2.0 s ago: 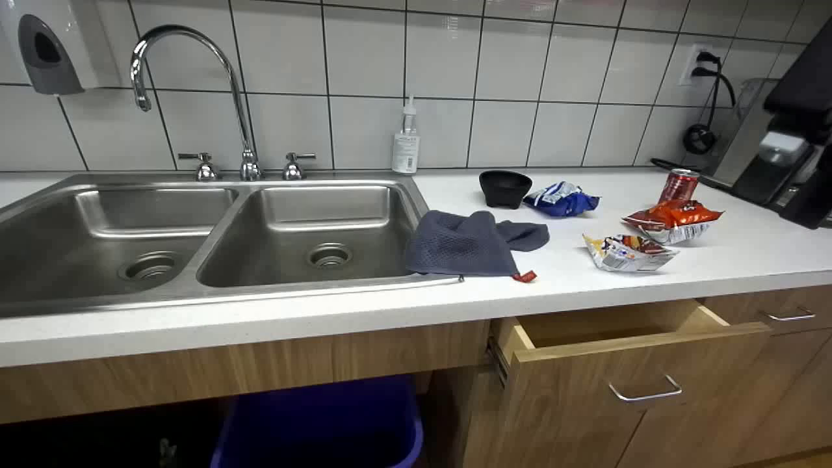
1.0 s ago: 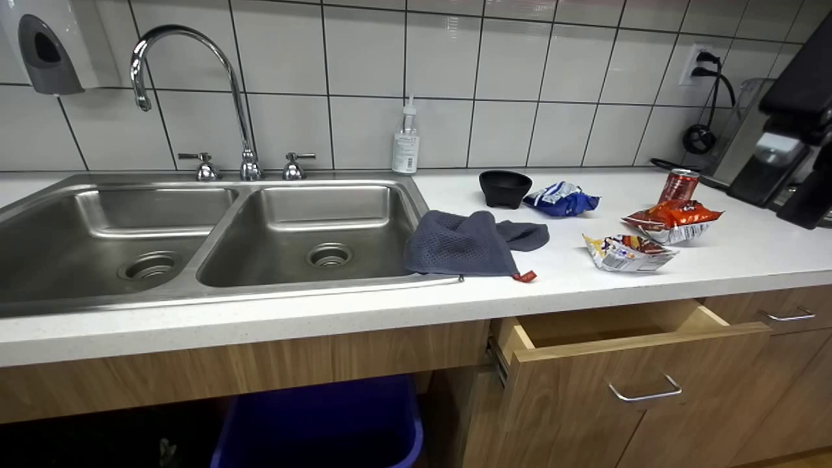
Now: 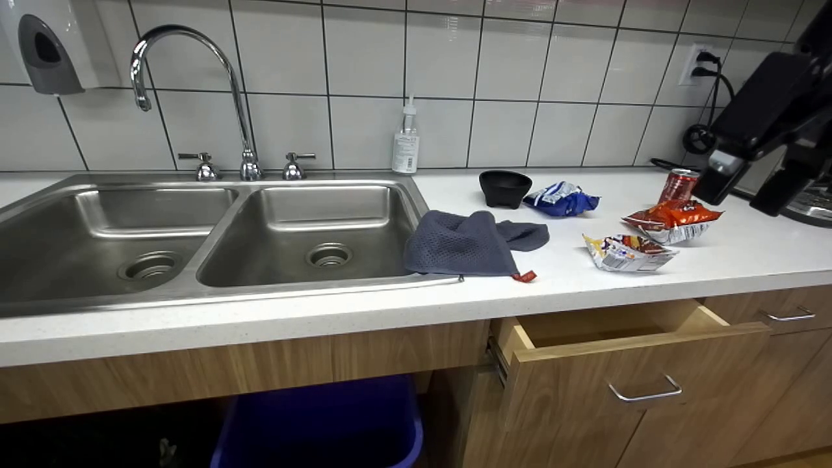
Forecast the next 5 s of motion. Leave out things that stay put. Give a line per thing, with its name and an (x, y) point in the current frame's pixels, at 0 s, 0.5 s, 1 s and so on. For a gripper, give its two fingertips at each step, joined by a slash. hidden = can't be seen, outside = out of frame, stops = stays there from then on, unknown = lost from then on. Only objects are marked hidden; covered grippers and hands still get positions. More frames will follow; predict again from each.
gripper: (755, 208)/(705, 200) (748, 220)/(697, 221) (738, 234)/(687, 239) (736, 253)/(687, 261) (737, 274)/(690, 284) (734, 292)/(691, 305) (724, 302)/(686, 319) (702, 304)/(666, 322) (682, 306)/(645, 322) (670, 311)/(632, 326) (665, 316)/(626, 330)

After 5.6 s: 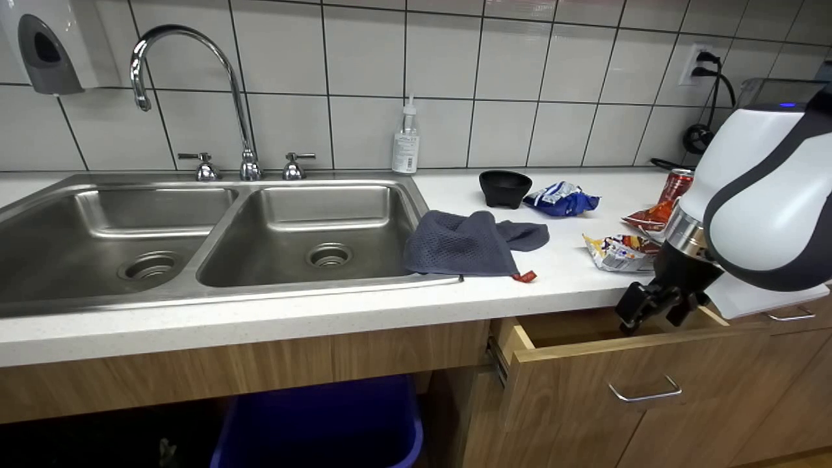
wooden drawer: (621, 354) (623, 355) (630, 362) (636, 370) (641, 375) (645, 380) (649, 384) (652, 386) stops
gripper: (669, 322)/(627, 335) (676, 326)/(631, 338) (688, 336)/(639, 347) (705, 353)/(653, 363) (713, 362)/(660, 373) (722, 374)/(668, 386) (731, 382)/(676, 394) (737, 387)/(681, 399) (741, 392)/(684, 404) (746, 397)/(689, 408) (742, 391)/(684, 401)

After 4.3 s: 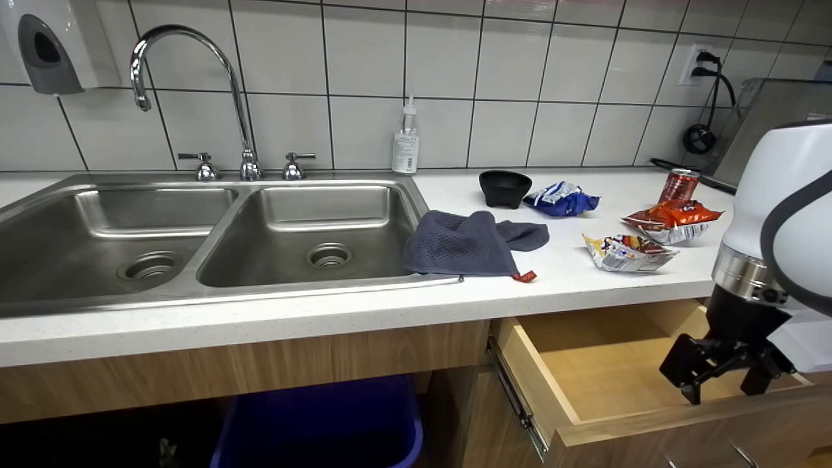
gripper: (744, 396)/(688, 407) (746, 396)/(688, 406) (730, 369)/(672, 377) (740, 323)/(679, 326) (767, 286)/(703, 285) (760, 252)/(700, 248) (728, 237)/(673, 231) (698, 234)/(647, 228) (674, 231)/(626, 226) (659, 233)/(613, 229) (653, 236)/(608, 231)

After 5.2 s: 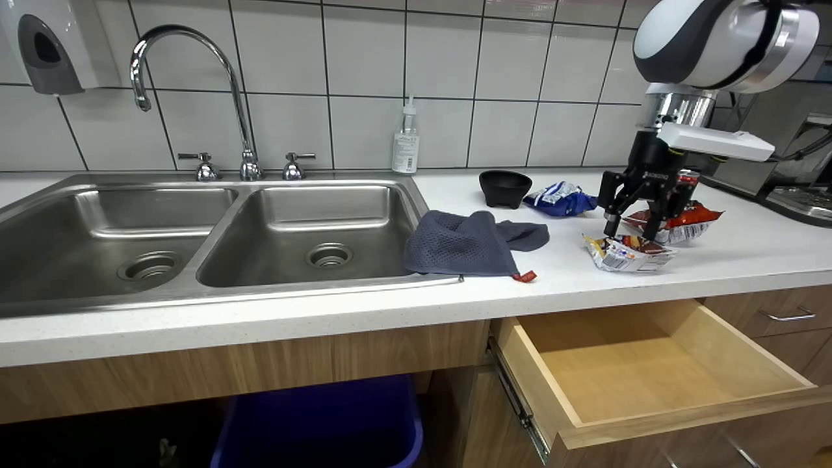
yellow and white chip bag: (628, 254) (627, 254) (625, 254) (623, 253) (623, 255) (628, 263) (644, 295) (654, 322) (653, 340) (647, 356) (636, 372)
gripper: (647, 240)/(611, 237) (634, 244)/(625, 243) (633, 244)/(632, 244) (626, 241)/(626, 241) (624, 239)/(623, 239) (632, 249)/(631, 249) (649, 277)/(648, 277) (659, 310)/(658, 310) (658, 325)/(658, 325) (649, 341)/(649, 341) (652, 346)/(638, 346)

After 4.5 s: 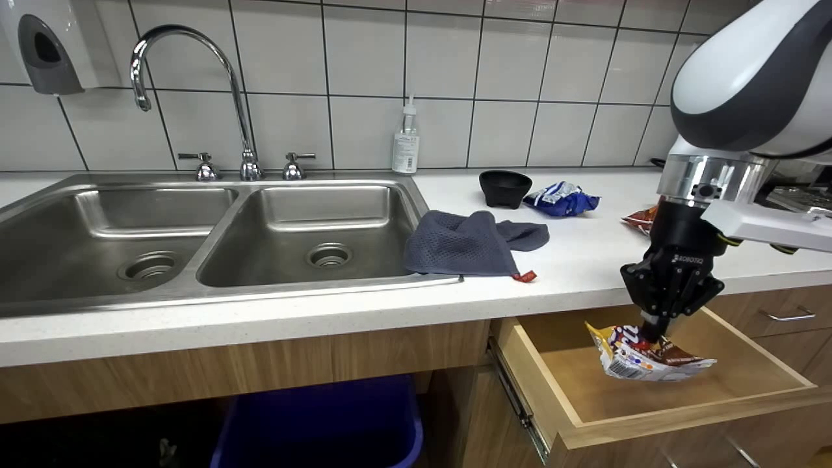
yellow and white chip bag: (647, 355) (637, 371) (626, 386) (618, 399) stops
gripper: (650, 340)/(649, 340) (651, 346)/(640, 346) (669, 334)/(626, 332) (686, 302)/(634, 299) (693, 265)/(646, 261) (698, 228)/(653, 222) (706, 203)/(662, 195) (717, 193)/(670, 183) (714, 188)/(663, 176) (699, 194)/(648, 178) (694, 201)/(643, 182)

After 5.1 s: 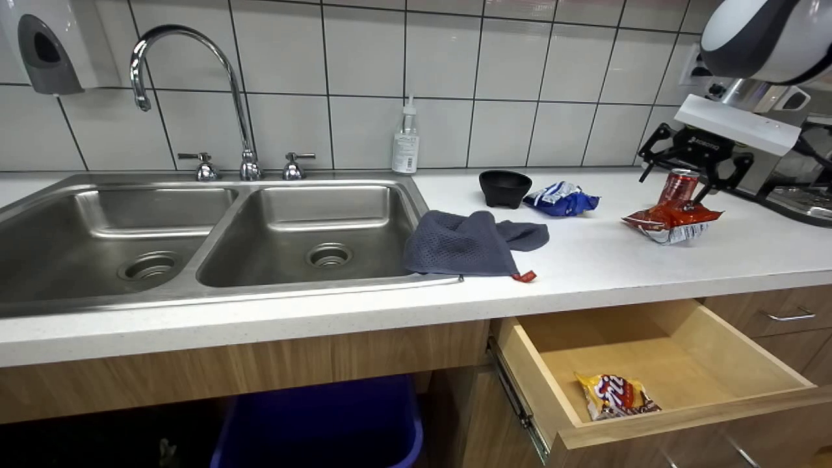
gripper: (695, 202)/(645, 183) (710, 207)/(660, 186) (713, 210)/(663, 188) (711, 211)/(662, 190) (705, 212)/(658, 191) (702, 213)/(655, 192) (695, 214)/(654, 196) (678, 211)/(665, 205) (669, 208)/(669, 207) (662, 203)/(662, 203) (661, 204)/(661, 204)

